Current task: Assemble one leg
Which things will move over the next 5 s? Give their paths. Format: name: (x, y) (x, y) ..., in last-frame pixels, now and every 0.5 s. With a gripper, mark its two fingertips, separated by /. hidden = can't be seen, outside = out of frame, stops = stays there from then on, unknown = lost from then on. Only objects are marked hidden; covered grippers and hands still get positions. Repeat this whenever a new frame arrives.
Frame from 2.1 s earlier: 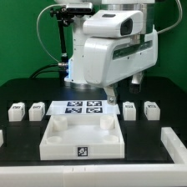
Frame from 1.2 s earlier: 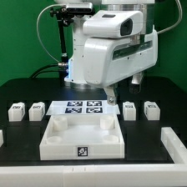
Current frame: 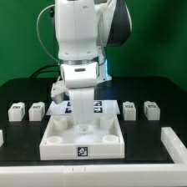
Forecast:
white square tabletop: (83, 136) (85, 141) (85, 141) (121, 148) (129, 149) stops
gripper: (83, 131)/(82, 120) (82, 126)/(82, 125) (83, 126)/(83, 125) (118, 134)/(118, 133) (123, 134)/(122, 133) (124, 140)/(120, 128) (124, 141)/(120, 128) (128, 113)/(133, 103) (144, 103)/(164, 96) (147, 103)/(174, 99) (146, 108)/(171, 105)

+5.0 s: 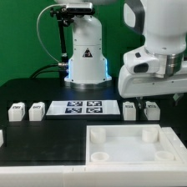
white table leg with tags: (152, 110) (152, 110) (152, 110) (152, 110) (154, 109) (152, 102) (147, 88) (148, 87) (154, 88) (154, 91) (154, 100)
gripper: (146, 108)/(171, 105) (145, 104)/(171, 101) (147, 106)/(172, 105) (146, 111)/(170, 110) (153, 111)/(163, 110) (151, 109)/(162, 108) (147, 81)/(159, 80) (144, 92)/(156, 90) (147, 81)/(161, 79) (143, 74)/(159, 73) (145, 89)/(162, 87)

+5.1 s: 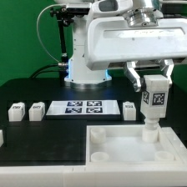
white table leg with tags: (155, 102) (165, 119) (168, 131) (165, 133) (166, 135) stops
gripper: (145, 89)/(162, 88) (157, 109)/(173, 107) (161, 119)/(177, 117) (156, 122)/(172, 120) (157, 126)/(173, 123) (150, 128)/(179, 124) (147, 129)/(182, 124) (141, 121)/(179, 114) (151, 128)/outside (146, 135)/(177, 127) (154, 131)/(172, 131)

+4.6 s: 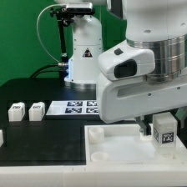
gripper: (150, 134)/(174, 128) (157, 131)/(175, 132) (165, 129)/(177, 134) (158, 126)/(185, 133) (149, 130)/outside (157, 131)/(181, 128) (160, 130)/(176, 133) (165, 130)/(172, 136) (157, 129)/outside (149, 135)/outside (158, 133)/(176, 133)

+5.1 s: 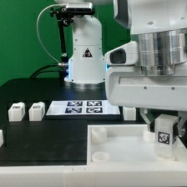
gripper: (158, 132)/(175, 134) (165, 130)/(170, 136) (161, 129)/(185, 137) (148, 133)/outside (155, 133)/(181, 133) (161, 130)/(174, 135) (163, 131)/(165, 137) (162, 130)/outside (146, 135)/(185, 136) (155, 136)/(174, 136) (157, 134)/(169, 140)

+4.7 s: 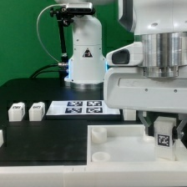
gripper: (156, 136)/(173, 137) (159, 133)/(164, 140) (160, 131)/(164, 141) (156, 129)/(185, 142) (145, 134)/(185, 138) (157, 135)/(175, 138) (159, 136)/(170, 142) (167, 135)/(168, 141) (166, 133)/(172, 145) (161, 133)/outside (142, 139)/(181, 142)

